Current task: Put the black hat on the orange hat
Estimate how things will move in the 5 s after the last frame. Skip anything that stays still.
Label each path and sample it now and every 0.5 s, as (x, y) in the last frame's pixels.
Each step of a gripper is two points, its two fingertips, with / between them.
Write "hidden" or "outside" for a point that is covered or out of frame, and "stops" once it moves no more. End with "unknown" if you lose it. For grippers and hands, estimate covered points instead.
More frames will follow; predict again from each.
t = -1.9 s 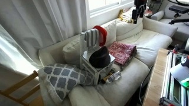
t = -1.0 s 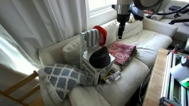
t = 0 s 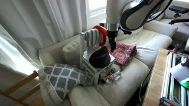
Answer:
black hat: (100, 58) (100, 58) (100, 58) (100, 58) (103, 55) (109, 51) (115, 47) (119, 39) (119, 31) (114, 24) (110, 24)
gripper: (110, 44)/(112, 51) (106, 49)/(111, 55) (102, 52)/(107, 58) (100, 56)/(104, 60) (102, 57)/(102, 57) (112, 49)/(112, 49) (117, 43)/(117, 43) (117, 35)/(118, 35) (121, 26)/(122, 26) (117, 18)/(117, 19) (112, 18)/(112, 19)

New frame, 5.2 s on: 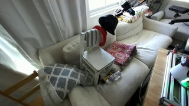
black hat: (109, 24) (107, 26) (106, 29) (104, 31) (104, 32) stops
gripper: (112, 19)/(112, 19) (109, 21)/(109, 22) (108, 24)/(108, 24) (107, 28)/(107, 28) (107, 30)/(107, 30) (106, 30)/(109, 31) (107, 28)/(110, 28) (106, 24)/(108, 24) (104, 24)/(104, 25) (101, 26)/(101, 28) (100, 27)/(100, 29)

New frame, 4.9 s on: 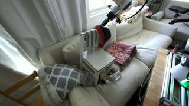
black hat: (104, 34) (103, 34) (104, 34) (104, 34) (103, 34) (103, 34) (103, 34) (103, 34) (104, 34) (106, 32) (115, 31)
red-orange hat: (101, 36) (101, 36) (101, 36) (101, 36) (101, 35) (101, 35) (101, 35) (101, 35) (101, 35) (103, 34) (111, 33)
gripper: (101, 27)/(101, 29) (99, 27)/(99, 28) (100, 27)/(100, 29) (101, 26)/(100, 28) (101, 27)/(100, 29) (101, 27)/(101, 29) (102, 29)/(101, 30) (101, 31)/(100, 31) (100, 32)/(100, 32) (103, 29)/(103, 29) (113, 26)/(113, 26)

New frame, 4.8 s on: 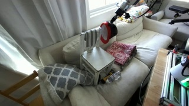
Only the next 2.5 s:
black hat: (111, 31) (120, 32) (121, 36) (119, 41) (117, 46) (115, 51)
red-orange hat: (107, 32) (117, 33) (120, 38) (118, 43) (116, 48) (115, 52)
gripper: (109, 26)/(109, 26) (119, 27)/(119, 27) (122, 35)/(122, 35) (121, 46)/(121, 46) (119, 49)/(119, 50) (120, 46)/(120, 49)

